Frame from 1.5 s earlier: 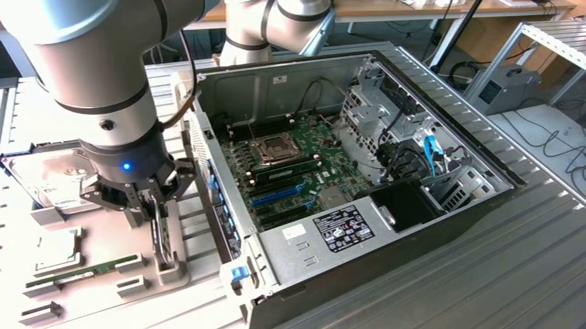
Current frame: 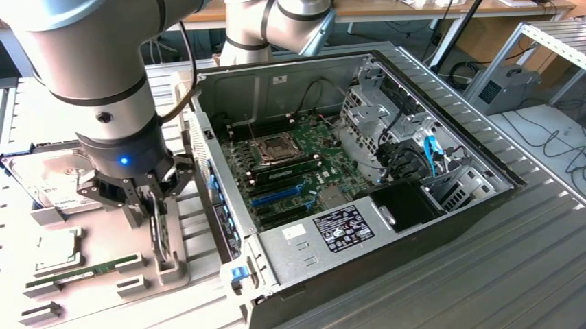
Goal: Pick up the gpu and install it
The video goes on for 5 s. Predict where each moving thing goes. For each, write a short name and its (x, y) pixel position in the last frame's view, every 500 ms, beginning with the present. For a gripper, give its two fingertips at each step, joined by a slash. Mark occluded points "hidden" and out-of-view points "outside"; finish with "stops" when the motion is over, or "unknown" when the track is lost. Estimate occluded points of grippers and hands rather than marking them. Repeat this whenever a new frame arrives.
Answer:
graphics card: (159, 224) (159, 222) (158, 221) (157, 219) (156, 217) (156, 217) (155, 215) (154, 214) (154, 212) stops
gripper: (163, 210)/(150, 213) (162, 207)/(149, 209) (161, 205)/(148, 208) (161, 204)/(148, 207) (160, 203)/(148, 206) (160, 201)/(147, 204) (159, 200)/(147, 203) (159, 199)/(146, 202) (158, 197)/(145, 200) stops

